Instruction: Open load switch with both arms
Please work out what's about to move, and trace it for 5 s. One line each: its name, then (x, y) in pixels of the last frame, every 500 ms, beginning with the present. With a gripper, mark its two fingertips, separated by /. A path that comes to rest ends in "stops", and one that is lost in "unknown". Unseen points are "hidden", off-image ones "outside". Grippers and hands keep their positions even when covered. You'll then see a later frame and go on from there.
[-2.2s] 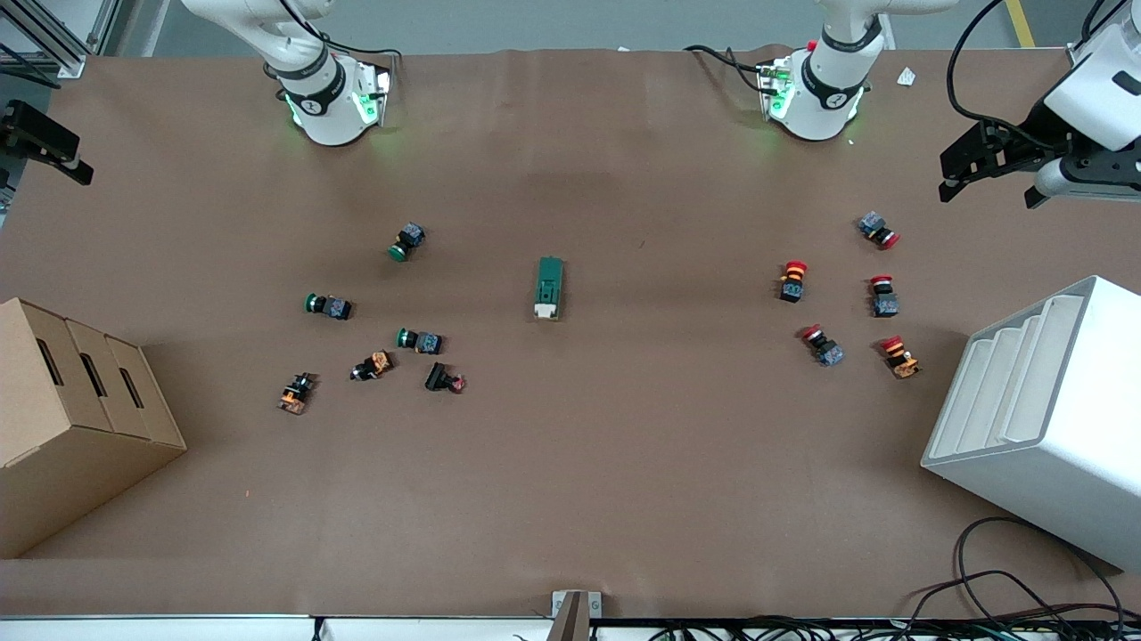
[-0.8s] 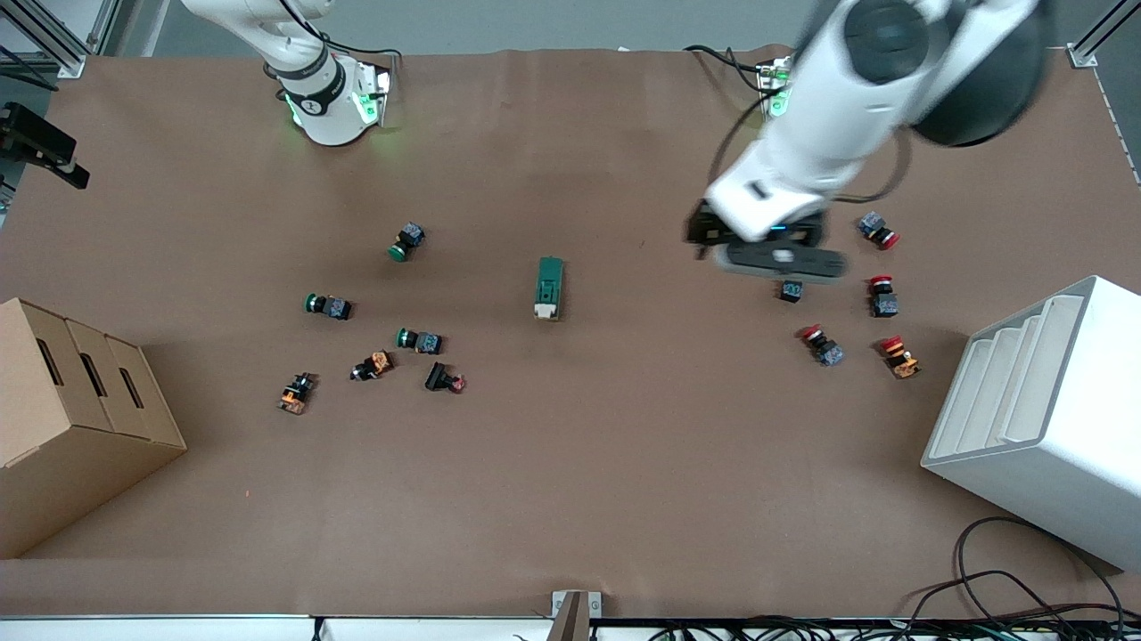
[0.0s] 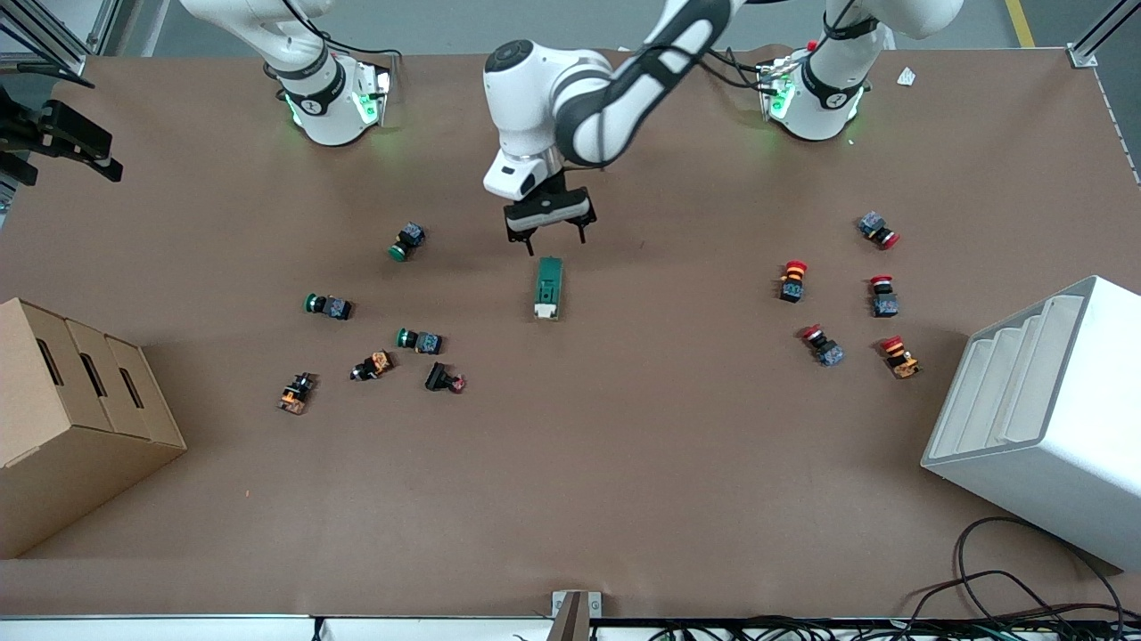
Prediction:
robot's left gripper: (532, 253)/(579, 241) (522, 255)/(565, 250) (526, 262)/(568, 262) (532, 274)/(574, 275) stops
robot's right gripper: (39, 179)/(119, 174) (39, 176)/(119, 175) (45, 196)/(122, 196) (55, 235)/(127, 240) (129, 244)/(190, 269) (244, 264)/(290, 304) (381, 302)/(409, 349) (431, 303)/(452, 351) (494, 296)/(506, 343) (522, 284)/(531, 330) (533, 276)/(543, 320)

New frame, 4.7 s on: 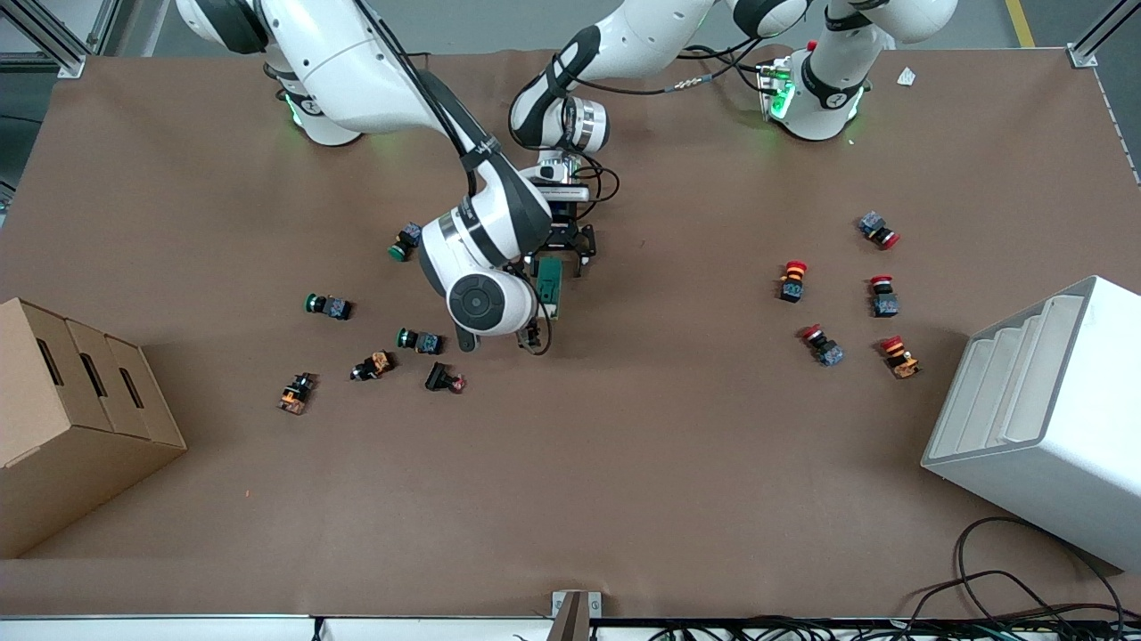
robot's right gripper: (526, 281)/(535, 327) (537, 273)/(547, 317) (542, 253)/(554, 298) (543, 229)/(557, 273) (542, 217)/(557, 260) (536, 218)/(550, 261) (532, 220)/(546, 263) (510, 239)/(528, 283) (422, 297)/(447, 344) (359, 342)/(395, 382) (249, 370)/(302, 391)

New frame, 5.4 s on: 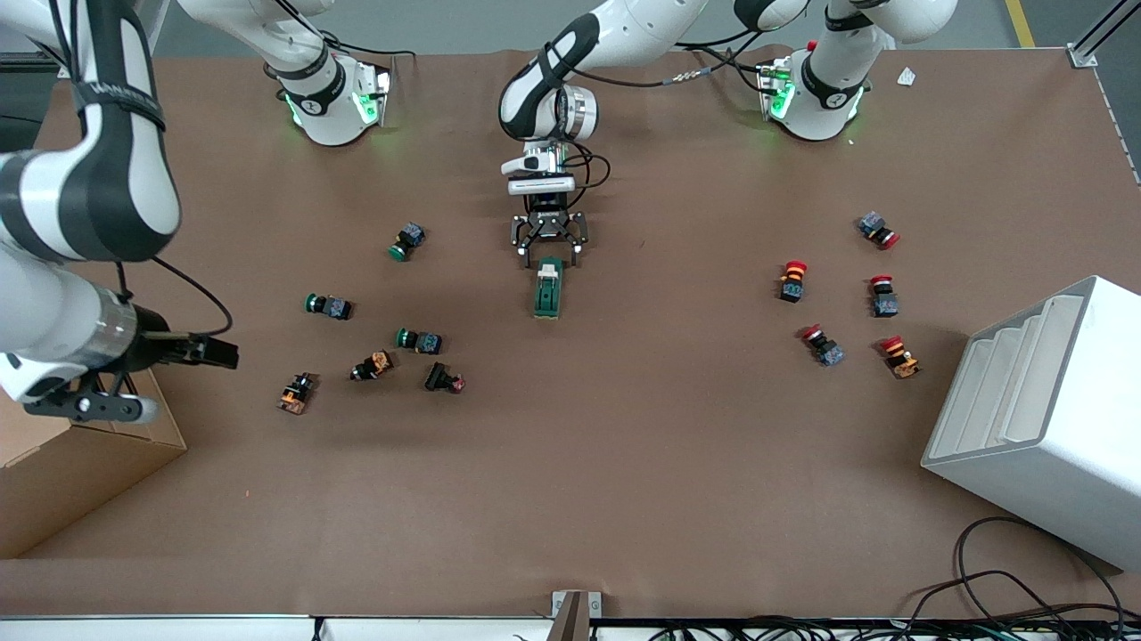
robot's left gripper: (529, 269)/(571, 267) (534, 272)/(578, 267) (537, 265)/(585, 254) (556, 298)/(610, 280) (637, 313)/(702, 296) (753, 317)/(826, 305) (873, 274)/(953, 267) (953, 239)/(1033, 241) (950, 210)/(1029, 216) (933, 202)/(1011, 210) unknown
robot's right gripper: (172, 359)/(234, 363) (105, 316)/(172, 320) (73, 285)/(142, 290) (63, 259)/(133, 265) (54, 250)/(126, 256) (40, 250)/(114, 256) (14, 247)/(92, 254) (26, 244)/(105, 249) (38, 238)/(116, 242) (43, 231)/(120, 235) unknown

